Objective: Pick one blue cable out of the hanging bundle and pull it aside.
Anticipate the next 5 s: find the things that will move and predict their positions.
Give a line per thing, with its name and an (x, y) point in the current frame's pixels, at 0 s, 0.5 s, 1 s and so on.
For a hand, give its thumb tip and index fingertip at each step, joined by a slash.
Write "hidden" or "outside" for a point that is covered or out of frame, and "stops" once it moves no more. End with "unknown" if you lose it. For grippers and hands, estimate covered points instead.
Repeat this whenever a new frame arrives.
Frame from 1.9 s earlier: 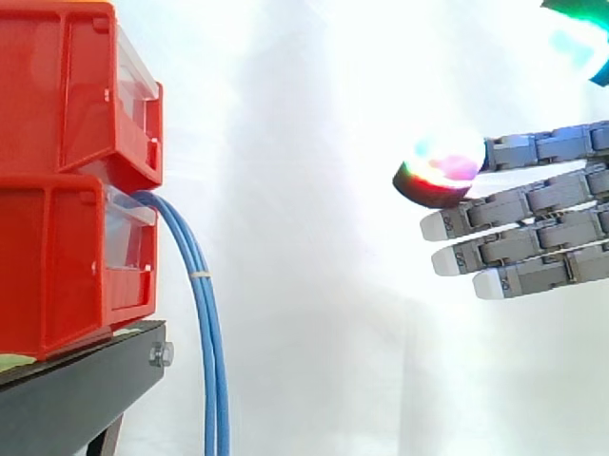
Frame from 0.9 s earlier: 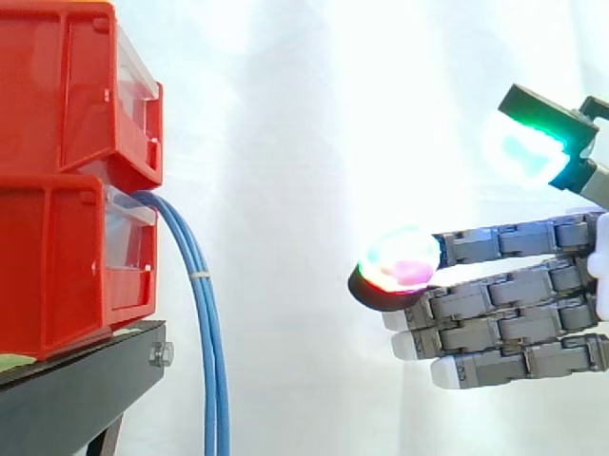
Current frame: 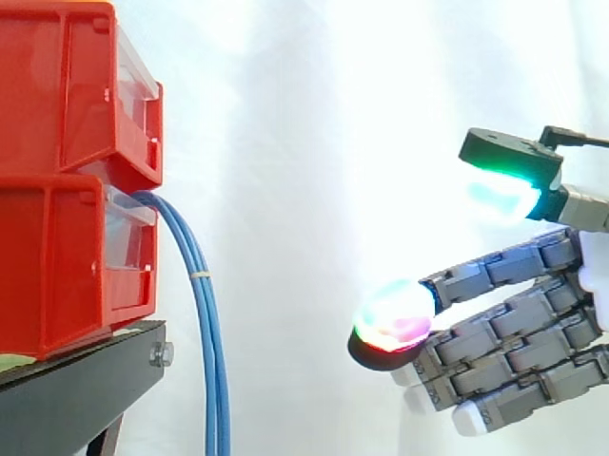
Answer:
single blue cable: (206, 296) (206, 296) (205, 297) (205, 297) (210, 297) (241, 290) (256, 272) (266, 282) (275, 291) (286, 296) (314, 294)
tied blue cable bundle: (207, 304) (207, 304) (204, 304) (202, 304) (205, 303) (237, 294) (253, 275) (265, 286) (275, 296) (286, 300) (313, 295)
clear plastic bin flap: (129, 230) (129, 230) (129, 230) (129, 230) (129, 230) (129, 230) (132, 234) (142, 252) (146, 275) (128, 306) (128, 306)
five-fingered robot hand: (464, 197)/(377, 315) (412, 245)/(314, 347) (361, 245)/(254, 349) (310, 245)/(195, 350) (273, 241)/(159, 342) (258, 244)/(183, 313) (243, 210)/(196, 274) (244, 228)/(207, 279) (248, 249)/(220, 288) (267, 270)/(239, 309) (302, 260)/(280, 306)

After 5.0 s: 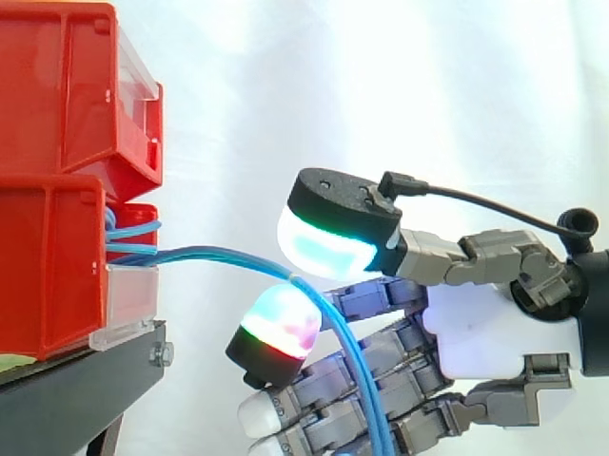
single blue cable: (314, 294) (321, 278) (324, 280) (336, 261) (348, 242) (349, 227) (349, 237) (347, 259) (325, 284) (299, 310) (281, 325)
tied blue cable bundle: (313, 295) (319, 279) (319, 282) (331, 263) (344, 244) (344, 230) (317, 270) (243, 317) (225, 327) stops
five-fingered robot hand: (302, 260)/(280, 306) (294, 259)/(288, 289) (294, 258)/(285, 285) (307, 239)/(296, 265) (320, 219)/(308, 244) (327, 208)/(316, 232) (340, 241)/(315, 243) (343, 230)/(325, 268) (332, 259)/(314, 309) (318, 302)/(297, 352) (307, 316)/(284, 377)

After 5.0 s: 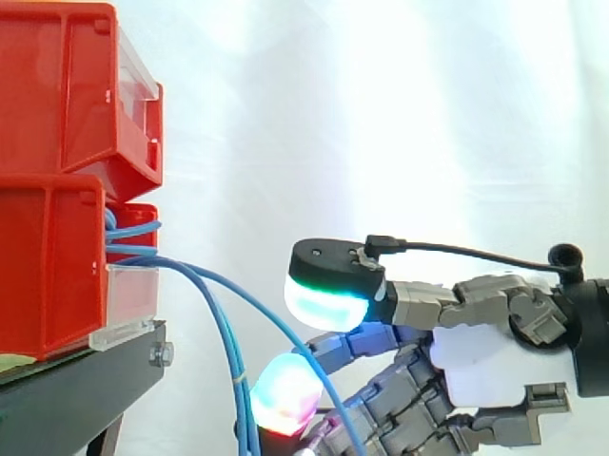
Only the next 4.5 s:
single blue cable: (281, 325) (290, 312) (328, 293) (366, 274) (365, 282) (355, 297) (344, 312) stops
tied blue cable bundle: (225, 328) (225, 328) (220, 326) (216, 325) stops
five-fingered robot hand: (307, 316)/(284, 377) (295, 305)/(277, 334) (324, 284)/(314, 312) (353, 263)/(350, 289) (363, 276)/(359, 301) (368, 296)/(361, 322) (374, 316)/(363, 343) stops

